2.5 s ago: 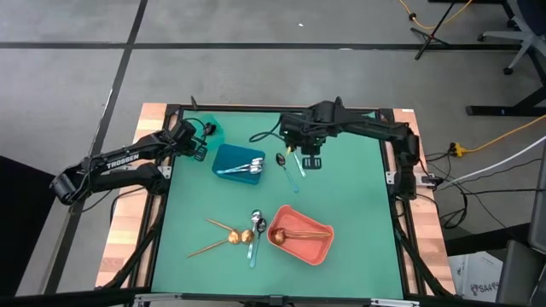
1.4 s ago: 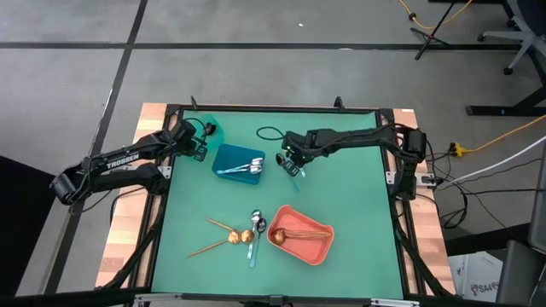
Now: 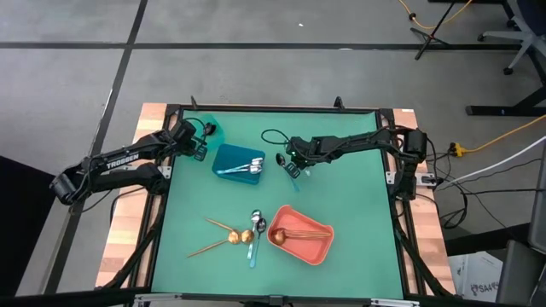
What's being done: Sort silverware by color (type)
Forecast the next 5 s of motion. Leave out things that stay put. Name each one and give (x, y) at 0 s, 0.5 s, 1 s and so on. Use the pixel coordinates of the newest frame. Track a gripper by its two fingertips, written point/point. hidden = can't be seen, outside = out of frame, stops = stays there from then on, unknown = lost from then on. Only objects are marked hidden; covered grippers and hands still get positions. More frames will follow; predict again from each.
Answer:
silver spoon: (296, 160) (294, 158) (284, 150) (269, 139) (254, 127) (250, 124) (250, 124) (249, 124) (247, 125) stops
robot's left gripper: (194, 144)/(194, 144) (199, 136)/(200, 136) (206, 130)/(207, 131) (221, 125)/(222, 126) (232, 131)/(233, 133) (239, 127)/(242, 130) (249, 127)/(252, 129) (249, 123)/(252, 125) stops
robot's right gripper: (297, 160)/(299, 159) (297, 159)/(297, 159) (286, 153)/(286, 153) (265, 139)/(265, 139) (254, 130)/(254, 130) stops

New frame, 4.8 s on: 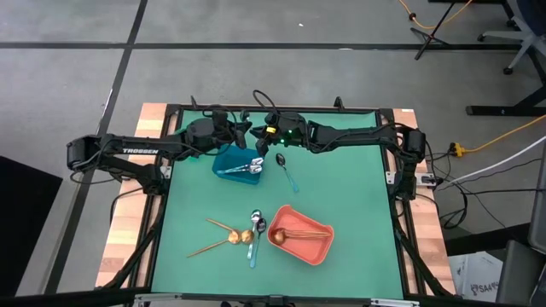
silver spoon: (247, 127) (247, 130) (241, 134) (233, 140) (225, 146) (234, 156) (241, 165) stops
robot's left gripper: (251, 123)/(251, 123) (252, 125)/(252, 125) (249, 128)/(249, 128) (250, 139)/(250, 139) (238, 143)/(238, 143) (237, 156)/(237, 156) (240, 162)/(240, 163) stops
robot's right gripper: (251, 129)/(252, 129) (252, 131)/(253, 130) (258, 130)/(258, 129) (272, 134)/(272, 133) (273, 133)/(273, 132) (273, 133)/(273, 133) (273, 133)/(273, 133) (273, 133)/(273, 133) (273, 133)/(274, 133) (273, 133)/(274, 133) (272, 137)/(277, 129)

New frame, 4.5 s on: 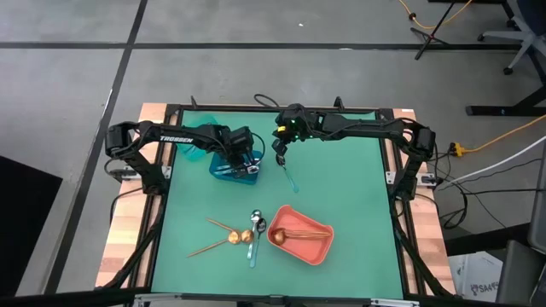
robot's right gripper: (273, 133)/(274, 133) (272, 137)/(277, 129) (278, 152)/(276, 143) (286, 163)/(280, 156) (288, 171)/(280, 167) (290, 171)/(283, 168) (291, 170)/(288, 169) (293, 170)/(290, 168) (294, 171)/(291, 169) (295, 171)/(293, 169) (295, 176)/(295, 175)

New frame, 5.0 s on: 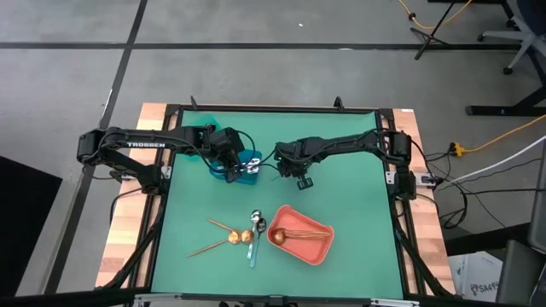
dark spoon with teal handle: (290, 170) (290, 170) (290, 171) (290, 172) (290, 173) (287, 169) (278, 157) (267, 144) (246, 137) (234, 134) (234, 134)
robot's left gripper: (239, 161)/(240, 163) (239, 161)/(240, 163) (238, 157)/(238, 158) (237, 156)/(238, 158) (238, 156)/(238, 158) (238, 156)/(238, 158) (235, 155)/(236, 157) (226, 150)/(227, 151) stops
robot's right gripper: (295, 176)/(295, 175) (289, 172)/(289, 171) (287, 168)/(287, 166) (289, 172)/(287, 166) (291, 176)/(290, 170) (292, 175)/(292, 174) (293, 165)/(293, 165) (275, 148)/(275, 148) (249, 144)/(249, 144) (237, 141)/(237, 141) (238, 142)/(238, 142)

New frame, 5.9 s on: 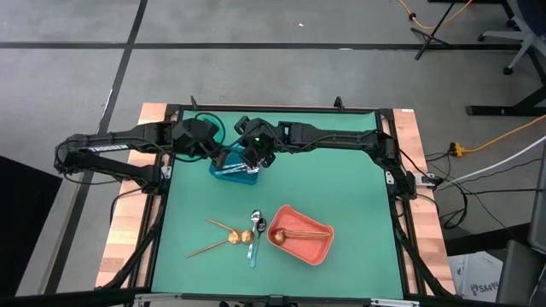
dark spoon with teal handle: (235, 135) (234, 134) (233, 133) (233, 133) (226, 132) (209, 132) (202, 136) stops
robot's left gripper: (229, 150)/(230, 151) (228, 150)/(229, 151) (229, 152)/(229, 152) (229, 152)/(229, 152) (224, 149)/(224, 149) (203, 136)/(203, 136) (195, 146)/(195, 146) (192, 146)/(193, 147) stops
robot's right gripper: (240, 143)/(240, 143) (239, 143)/(239, 143) (236, 141)/(236, 141) (236, 141)/(236, 140) (237, 144)/(235, 139) (249, 143)/(246, 138) (249, 147)/(247, 141) (248, 149)/(246, 143) (248, 149)/(246, 144) (249, 149)/(246, 144) (258, 151)/(256, 146)

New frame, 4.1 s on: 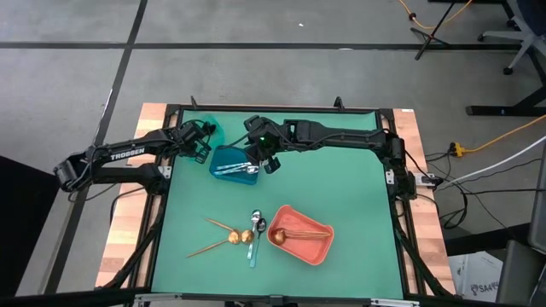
copper spoon: (218, 244) (218, 244) (218, 244) (218, 244) (218, 244) (218, 244) (218, 244) (218, 244) (218, 244) (222, 238) (227, 228)
robot's left gripper: (192, 146)/(192, 147) (190, 146)/(194, 148) (190, 145)/(195, 147) (201, 140)/(205, 142) (223, 159)/(225, 162) (231, 195)/(232, 199) (227, 235)/(228, 240) (225, 240)/(226, 245) (222, 240)/(223, 246) (222, 241)/(223, 244) (225, 242)/(225, 242)
robot's right gripper: (248, 149)/(246, 144) (249, 149)/(247, 144) (263, 150)/(261, 145) (287, 147)/(286, 141) (309, 152)/(308, 147) (308, 168)/(307, 162) (302, 176)/(301, 170) (300, 176)/(299, 170) (300, 176)/(298, 170) (299, 176)/(298, 170) (309, 173)/(308, 167)

